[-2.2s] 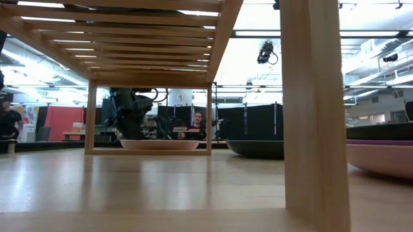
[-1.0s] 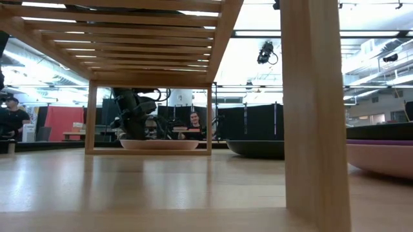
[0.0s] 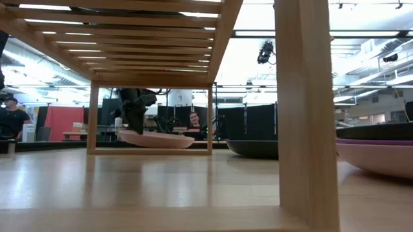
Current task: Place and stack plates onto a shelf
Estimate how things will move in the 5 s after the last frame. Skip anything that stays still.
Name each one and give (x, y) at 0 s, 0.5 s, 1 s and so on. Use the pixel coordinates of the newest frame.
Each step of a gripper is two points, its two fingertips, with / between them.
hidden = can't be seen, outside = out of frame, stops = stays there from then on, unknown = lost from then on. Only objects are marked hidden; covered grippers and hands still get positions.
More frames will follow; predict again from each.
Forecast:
peach plate: (156, 140) (146, 130) (142, 109) hidden hidden (143, 15) (138, 13) (147, 14) (156, 15) (155, 19) (148, 23)
left gripper: (137, 135)/(141, 134) (130, 124)/(134, 122) (124, 100)/(128, 98) outside outside outside outside outside outside outside outside

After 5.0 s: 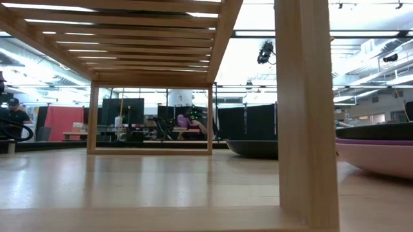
black plate: (396, 134) (396, 134) (396, 134) (396, 134) (396, 134) (396, 134) (396, 134) (396, 134) (395, 134) (393, 132) (389, 126)
right gripper: outside outside outside outside (356, 63)/(363, 59) (363, 84)/(373, 81) (371, 117)/(385, 115) (369, 134)/(383, 135) (379, 137)/(390, 137) (379, 130)/(385, 131) (372, 116)/(378, 117)

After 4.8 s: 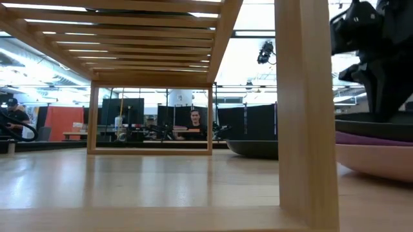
black plate: (390, 128) (388, 122) (391, 120) (396, 117) (395, 118) (396, 123) (398, 124) (398, 123) (399, 121) (394, 113) (385, 84)
purple plate: (390, 144) (388, 141) (391, 138) (395, 133) (395, 134) (396, 138) (398, 140) (398, 140) (398, 138) (396, 137) (393, 139)
right gripper: (377, 121)/(382, 122) (366, 108)/(371, 110) (374, 104)/(379, 106) (385, 103)/(390, 106) (386, 108)/(392, 110) (385, 118)/(393, 120) (379, 122)/(390, 123) (374, 125)/(386, 125) (384, 124)/(396, 125) (382, 113)/(389, 114) (367, 77)/(373, 78)

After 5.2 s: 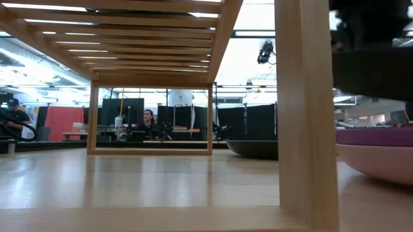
black plate: (381, 73) hidden hidden hidden (163, 7) (161, 9) (157, 12) (154, 15) (148, 17) stops

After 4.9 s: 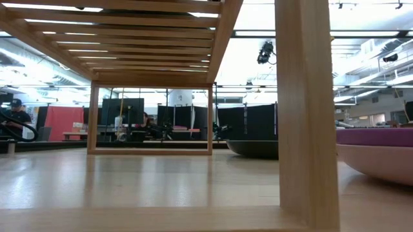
right gripper: outside outside outside outside outside (311, 75)/(320, 76) (312, 110)/(323, 111) (313, 126)/(324, 128) (316, 131)/(328, 133) (322, 138)/(334, 140) (326, 142)/(338, 143)

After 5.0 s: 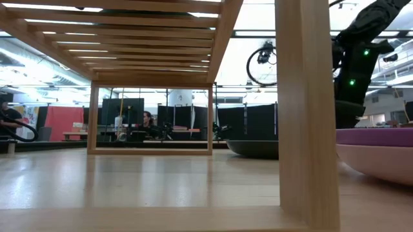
magenta plate: hidden hidden hidden (316, 125) (276, 87) (238, 33) (216, 19) (196, 14) (177, 9) (173, 10) (169, 12)
right gripper: (326, 142)/(338, 143) (336, 148)/(343, 148) (332, 142)/(337, 143) (308, 119)/(312, 120) (266, 76)/(270, 77) (232, 19)/(236, 20) outside outside outside outside outside

